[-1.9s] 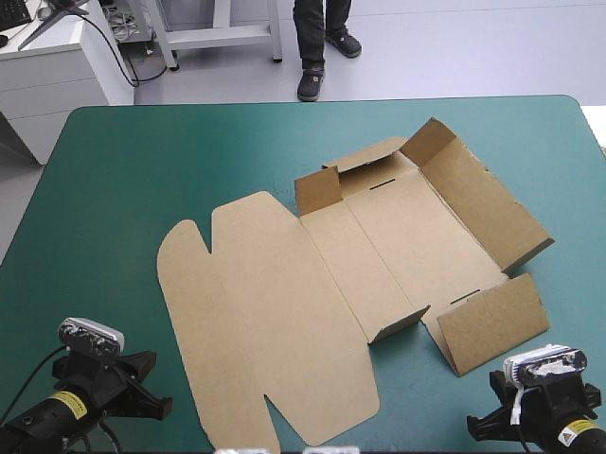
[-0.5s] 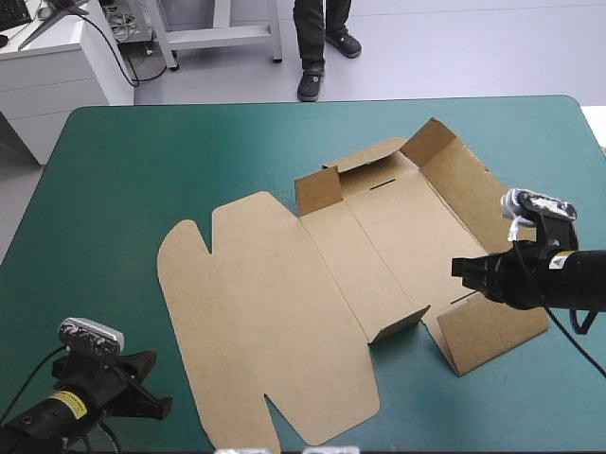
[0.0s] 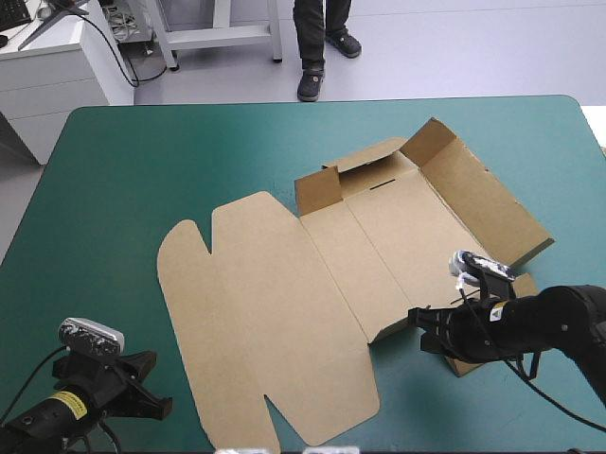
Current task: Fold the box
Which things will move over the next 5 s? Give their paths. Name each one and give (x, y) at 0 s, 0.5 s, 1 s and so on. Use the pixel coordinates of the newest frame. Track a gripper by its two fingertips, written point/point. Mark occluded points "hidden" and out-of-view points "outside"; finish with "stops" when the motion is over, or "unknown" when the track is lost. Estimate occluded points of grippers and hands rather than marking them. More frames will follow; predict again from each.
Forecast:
brown cardboard box: (348, 286) (348, 286) (343, 288) (337, 290) (341, 292) (377, 289) (348, 290) (320, 291) (298, 315) stops
right gripper: (422, 346)/(424, 339) (409, 335)/(420, 318) (405, 334)/(413, 322) (400, 334)/(406, 325) (412, 322)/(414, 317) (472, 272)/(467, 271) (408, 241)/(405, 243) (345, 211)/(342, 215) (303, 215)/(303, 220) (306, 212)/(306, 219) (324, 199)/(323, 219)

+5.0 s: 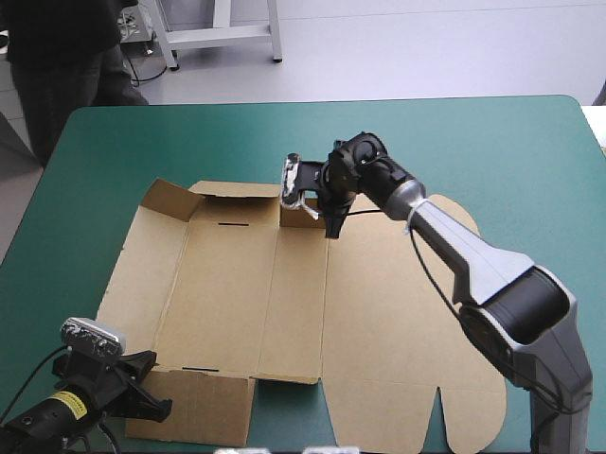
left gripper: (147, 357)/(154, 357) (144, 354)/(151, 355) (142, 351)/(148, 353) (139, 346)/(144, 349) (116, 272)/(121, 276) (83, 221)/(87, 227) (54, 239)/(46, 253) (98, 266)/(68, 285) (141, 305)/(105, 319) (150, 312)/(126, 319) (142, 311)/(136, 314)
right gripper: (320, 196)/(319, 217) (388, 240)/(389, 252) (456, 284)/(458, 287) (522, 327)/(525, 321) (516, 324)/(520, 318) (512, 321)/(516, 315) (512, 321)/(516, 315) (511, 320)/(515, 315) (508, 319)/(512, 314) stops

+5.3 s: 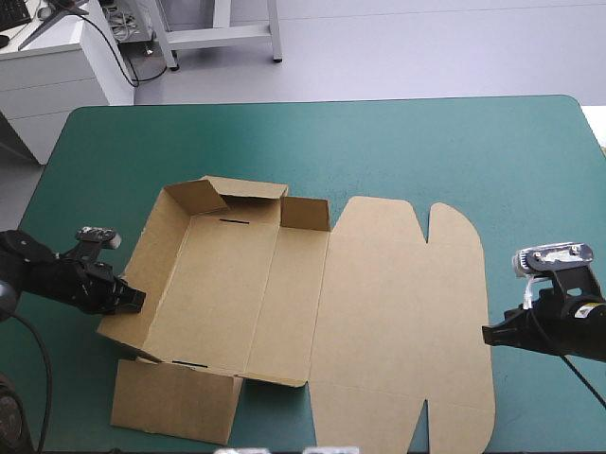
brown cardboard box: (300, 317) (305, 303) (313, 296) (337, 300) (357, 303) (367, 304) (373, 305) stops
left gripper: (140, 306)/(135, 308) (166, 238)/(162, 235) (233, 184)/(230, 177) (266, 185)/(264, 178) (287, 195)/(286, 188) (301, 203)/(300, 194) (311, 207)/(309, 197) (314, 207)/(313, 197) (315, 215)/(315, 203) stops
right gripper: (506, 319)/(509, 313) (506, 319)/(509, 313) (506, 319)/(509, 313) (506, 319)/(509, 313) (506, 319)/(509, 313) (506, 319)/(509, 313) (490, 315)/(492, 309) (464, 297)/(464, 291) (487, 209)/(488, 202) (483, 157)/(484, 151) (472, 179)/(473, 172)

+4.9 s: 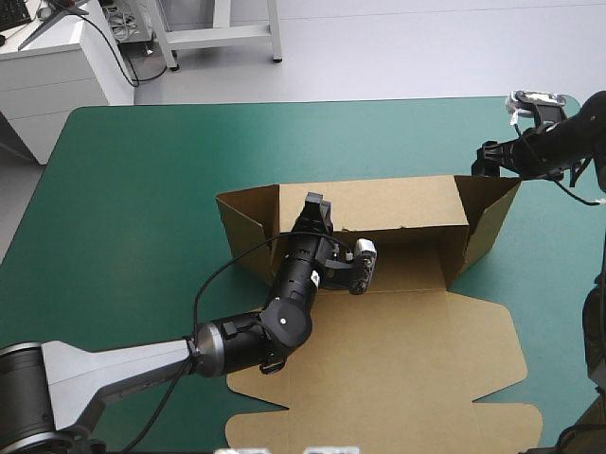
left gripper: (315, 215)/(315, 203) (315, 215)/(315, 203) (315, 215)/(315, 203) (315, 215)/(315, 203) (314, 214)/(314, 203) (313, 213)/(312, 201) (311, 213)/(309, 201) (309, 213)/(307, 201) (326, 213)/(316, 206) (352, 214)/(329, 212) (356, 197)/(310, 200)
right gripper: (472, 174)/(473, 167) (471, 208)/(472, 202) (464, 242)/(464, 235) (460, 256)/(459, 249) (444, 256)/(443, 250) (434, 250)/(435, 244) (434, 237)/(440, 229) (434, 223)/(444, 215) (433, 216)/(444, 209) (431, 213)/(441, 207) (428, 207)/(437, 203)

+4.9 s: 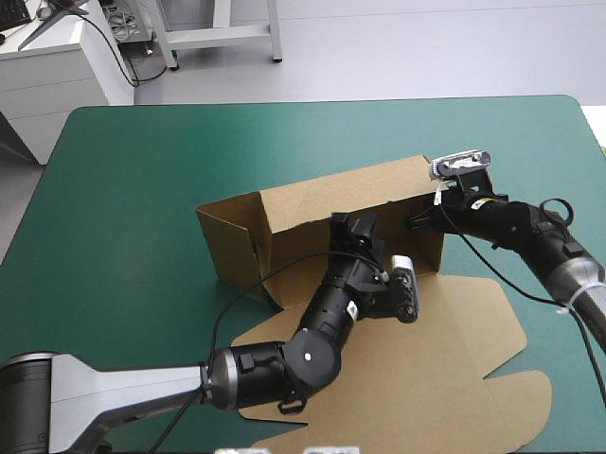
brown cardboard box: (371, 306) (371, 306) (360, 306) (356, 311) (356, 311) (356, 311) (356, 311) (359, 306) (366, 277) (353, 240) (336, 245)
left gripper: (370, 215)/(339, 217) (320, 151)/(236, 158) (137, 145)/(64, 153) (106, 194)/(112, 197) (118, 202)/(124, 206) (121, 208)/(127, 211) (123, 215)/(129, 219) (123, 215)/(129, 219) (144, 205)/(148, 209) (199, 178)/(200, 185) (219, 170)/(219, 176)
right gripper: (430, 210)/(439, 205) (423, 201)/(432, 198) (413, 194)/(421, 193) (398, 205)/(407, 203) (397, 177)/(429, 172) (414, 204)/(448, 198) (388, 208)/(419, 202) (400, 213)/(409, 212) (425, 183)/(433, 182) (436, 149)/(444, 150) (409, 159)/(418, 159)

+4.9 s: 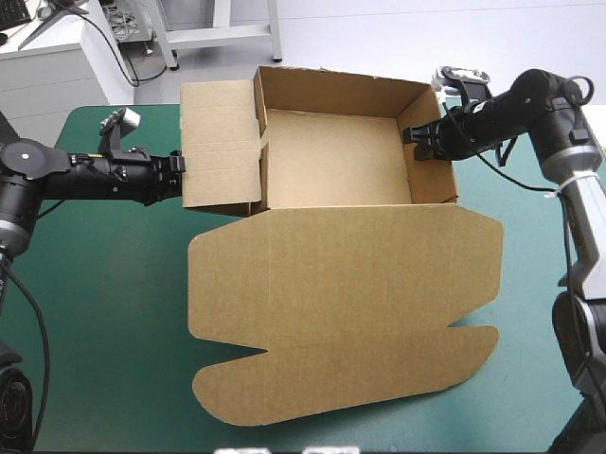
brown cardboard box: (341, 241) (324, 256) (308, 269) (297, 277) (287, 291) (289, 292) (287, 298) (298, 300) (309, 302) (318, 308) (324, 314)
left gripper: (219, 170)/(219, 177) (220, 169)/(220, 175) (222, 167)/(222, 174) (218, 173)/(218, 179) (201, 202)/(193, 208) (192, 226)/(156, 231) (192, 228)/(160, 231) (210, 220)/(187, 223) (227, 213)/(213, 215) (242, 215)/(234, 215) (254, 222)/(238, 222)
right gripper: (416, 156)/(424, 157) (393, 165)/(401, 165) (372, 174)/(381, 174) (360, 181)/(368, 181) (341, 183)/(349, 182) (339, 184)/(348, 182) (344, 189)/(352, 187) (360, 195)/(368, 194) (376, 201)/(384, 200) (388, 212)/(396, 212) (395, 219)/(409, 217)

